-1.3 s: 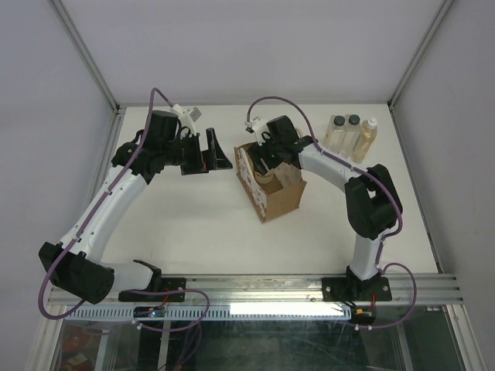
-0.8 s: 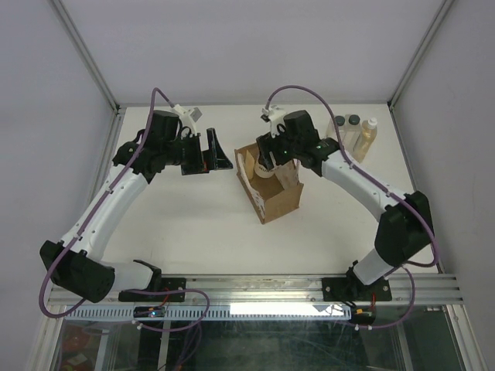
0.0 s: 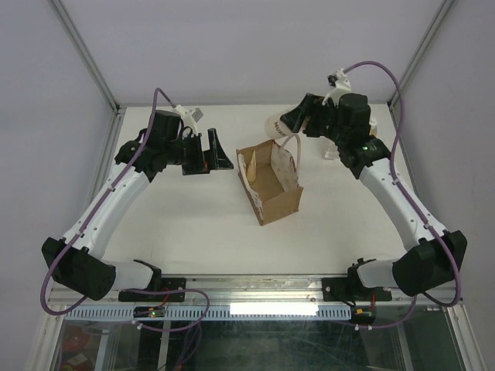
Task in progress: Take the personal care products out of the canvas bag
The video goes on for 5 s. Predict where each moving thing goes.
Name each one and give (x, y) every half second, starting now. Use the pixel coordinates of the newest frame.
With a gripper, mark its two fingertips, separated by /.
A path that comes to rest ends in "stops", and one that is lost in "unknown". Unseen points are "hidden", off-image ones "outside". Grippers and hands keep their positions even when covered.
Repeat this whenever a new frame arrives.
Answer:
white bottle with dark lettering: (282, 124) (312, 133) (338, 172) (336, 174) (336, 169) stops
robot's right gripper: (282, 117)/(298, 119) (323, 114)/(345, 117) (329, 172)/(350, 173) (328, 170)/(348, 171) (328, 163)/(347, 164) (328, 148)/(355, 151) (326, 148)/(351, 154) (261, 118)/(283, 117) (249, 149)/(267, 152) (250, 166)/(259, 167) (256, 163)/(259, 163)

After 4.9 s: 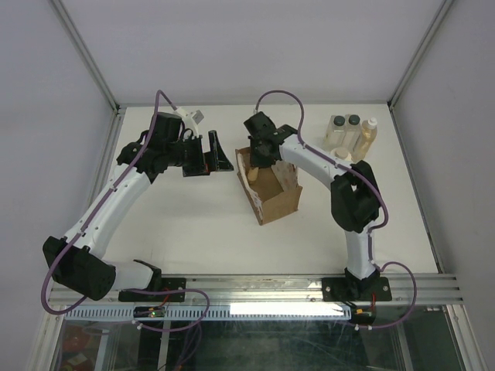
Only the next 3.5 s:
pale orange tube: (254, 169) (271, 145) (304, 110) hidden hidden (357, 173) stops
robot's left gripper: (211, 172)/(233, 168) (210, 172)/(233, 168) (211, 173)/(233, 168) (211, 173)/(233, 168) (211, 173)/(233, 168) (211, 173)/(233, 168) (205, 170)/(229, 165) (188, 157)/(215, 151)
robot's right gripper: (254, 166)/(258, 166) (264, 145)/(268, 145) (304, 110)/(309, 110) (366, 124)/(371, 125) (371, 163)/(375, 165) (359, 170)/(362, 171) (350, 171)/(363, 175) (350, 153)/(373, 158)

